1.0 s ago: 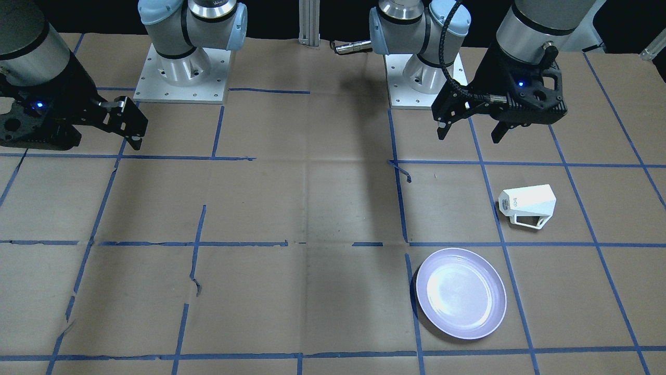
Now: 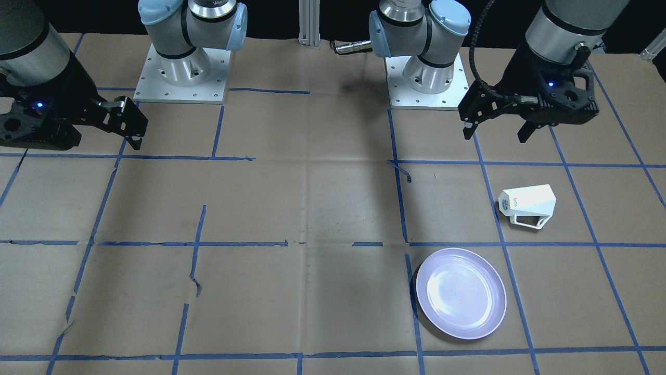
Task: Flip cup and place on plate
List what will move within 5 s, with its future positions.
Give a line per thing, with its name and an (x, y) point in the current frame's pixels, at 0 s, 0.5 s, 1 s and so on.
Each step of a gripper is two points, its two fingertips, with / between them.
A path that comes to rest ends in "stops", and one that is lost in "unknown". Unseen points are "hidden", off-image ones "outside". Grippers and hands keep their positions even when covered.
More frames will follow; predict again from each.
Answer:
robot's left gripper: (517, 140)/(467, 137) (572, 135)/(525, 133) (618, 139)/(579, 139) (620, 172)/(595, 166) (600, 199)/(585, 186) (570, 205)/(565, 189) (550, 202)/(551, 183) (539, 200)/(542, 184) (539, 191)/(539, 189) (551, 187)/(551, 186) (538, 194)/(537, 194)

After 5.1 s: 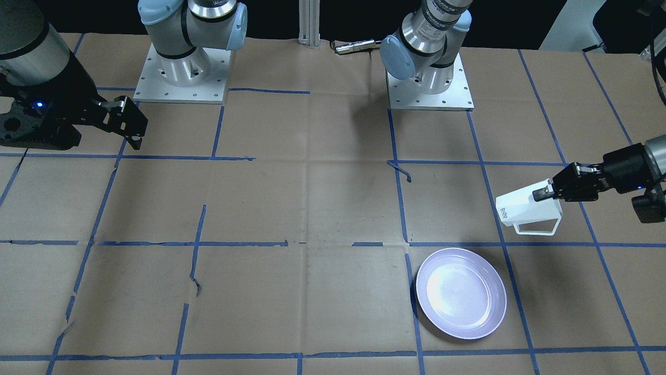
white faceted cup with handle: (529, 208) (520, 247) (501, 270) (476, 285) (472, 283) stops
robot's left gripper: (534, 198)/(534, 197) (512, 231)/(511, 231) (485, 263)/(483, 262) (463, 273)/(462, 272) (457, 275)/(456, 274) (454, 273)/(452, 272) (466, 272)/(446, 263) (481, 239)/(435, 226) (475, 175)/(426, 169) (473, 155)/(423, 149) (474, 153)/(424, 147)

